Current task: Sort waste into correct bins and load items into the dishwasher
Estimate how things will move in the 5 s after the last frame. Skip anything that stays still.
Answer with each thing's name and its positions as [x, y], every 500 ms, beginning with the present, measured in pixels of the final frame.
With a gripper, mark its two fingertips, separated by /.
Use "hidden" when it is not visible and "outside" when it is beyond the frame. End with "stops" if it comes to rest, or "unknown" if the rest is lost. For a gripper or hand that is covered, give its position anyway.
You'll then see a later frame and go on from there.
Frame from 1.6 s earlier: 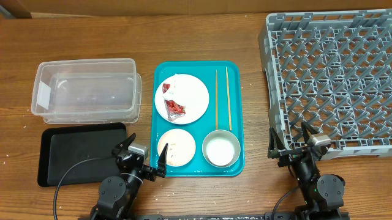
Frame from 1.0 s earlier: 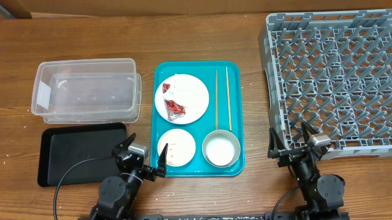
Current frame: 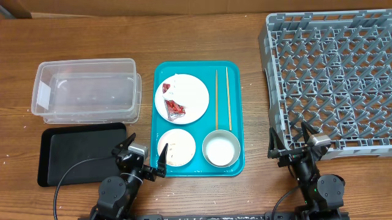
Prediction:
white cup: [221, 150] [221, 150] [221, 150] [221, 150] [220, 149] [212, 135] [206, 112] [212, 111] [217, 109] [290, 113] [305, 107]
robot's left gripper: [136, 135]/[166, 144] [133, 133]/[164, 142] [146, 128]/[175, 145] [166, 109]/[195, 116] [200, 142]/[217, 147] [201, 135]/[201, 135] [194, 110]/[194, 110] [199, 112]/[199, 112] [197, 112]/[202, 113] [190, 112]/[201, 113] [190, 112]/[201, 113]
robot's right gripper: [272, 128]/[302, 122] [272, 128]/[302, 122] [262, 138]/[289, 127] [261, 122]/[289, 118] [258, 118]/[284, 122] [259, 118]/[285, 122] [227, 129]/[241, 113] [212, 132]/[221, 111] [226, 123]/[234, 112] [302, 119]/[319, 128] [302, 110]/[319, 119]

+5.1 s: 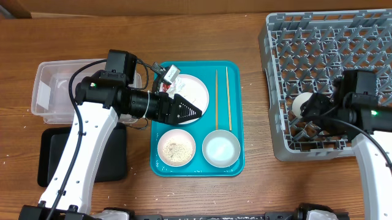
white cup: [305, 106] [325, 108] [328, 111] [323, 114] [321, 118] hidden hidden hidden hidden hidden hidden
pink bowl: [176, 147] [176, 147] [176, 147] [176, 147] [176, 147] [176, 145] [169, 140] [140, 128] [128, 134] [120, 136] [122, 138]
loose rice: [177, 152] [177, 152] [177, 152] [177, 152] [177, 151] [176, 149] [168, 143] [138, 133] [119, 146] [107, 158] [107, 163]
robot's left gripper: [190, 112]/[201, 113] [188, 114]/[201, 115] [188, 113]/[201, 115] [188, 114]/[200, 115] [185, 117]/[201, 119] [182, 136]/[194, 136] [188, 146]/[188, 146] [149, 121]/[149, 121] [125, 124]/[125, 124] [119, 127]/[119, 127] [119, 130]/[119, 130]
robot's right gripper: [303, 108]/[320, 118] [336, 115]/[352, 130] [324, 111]/[339, 124] [316, 109]/[338, 127] [306, 103]/[326, 119] [267, 110]/[287, 117] [267, 110]/[288, 117] [266, 111]/[288, 118] [266, 112]/[288, 120] stops

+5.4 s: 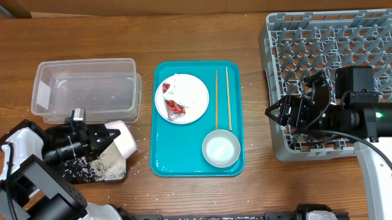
pink bowl: [121, 139] [135, 137] [148, 134] [167, 139] [180, 140] [184, 139] stops
crumpled white napkin: [179, 90] [179, 90] [179, 90] [179, 90] [179, 90] [179, 90] [179, 90] hidden [148, 82] [115, 89] [107, 94]
robot's left gripper: [120, 132]/[120, 132] [120, 130]/[120, 130] [151, 130]/[151, 130] [185, 143]/[185, 143] [179, 145]/[195, 145] [195, 105]/[212, 110] [180, 96]/[200, 99] [188, 103]/[188, 103] [142, 75]/[142, 75] [109, 83]/[133, 74] [166, 102]/[176, 101]

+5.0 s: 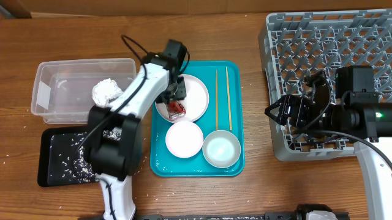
red wrapper: [173, 103] [156, 89] [127, 95] hidden hidden [127, 95] stops
robot's left gripper: [165, 99]/[176, 97] [153, 88]/[153, 88] [108, 89]/[126, 81] [126, 96]/[164, 97] [125, 97]/[163, 99] [95, 108]/[139, 109] [93, 92]/[135, 96] [114, 124]/[149, 131] [118, 127]/[151, 132] stops
robot's right gripper: [266, 113]/[289, 121] [266, 114]/[289, 122] [266, 111]/[292, 120] [269, 100]/[296, 107] [269, 98]/[296, 105] [269, 98]/[296, 105] [269, 98]/[296, 105] [269, 98]/[296, 105] [269, 98]/[296, 105] [269, 98]/[296, 104] [218, 108]/[233, 107]

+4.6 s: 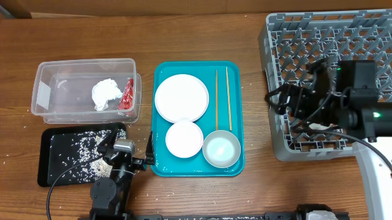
wooden chopstick: [216, 100] [216, 100] [226, 90] [242, 73] [276, 62] hidden hidden hidden hidden hidden hidden
wooden chopstick: [228, 98] [228, 98] [228, 98] [228, 98] [228, 98] [228, 98] [228, 98] [233, 92] [259, 74] [284, 75] hidden
robot's right gripper: [262, 101]/[285, 105] [209, 98]/[224, 98] [216, 106]/[223, 107] [224, 103]/[225, 103] [283, 70]/[283, 70] [274, 84]/[284, 83] [223, 98]/[235, 97] [232, 107]/[232, 107] [272, 72]/[272, 72] [286, 76]/[286, 76] [264, 90]/[276, 89]

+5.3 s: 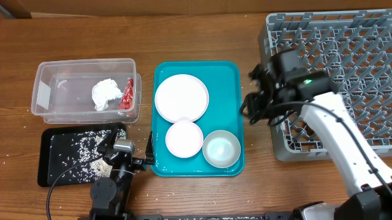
grey bowl: [221, 149] [221, 149] [224, 148] [224, 145] [229, 140] [266, 95] [307, 71] [316, 83] [320, 83] [321, 79] [315, 84]
robot's right gripper: [241, 113]/[249, 113] [239, 141]/[246, 140] [240, 144]/[243, 144] [240, 145]/[246, 145] [246, 143]/[246, 143] [283, 88]/[283, 88] [322, 76]/[322, 76] [324, 90]/[324, 90] [326, 78]/[326, 78] [331, 81]/[331, 81] [322, 83]/[322, 83]

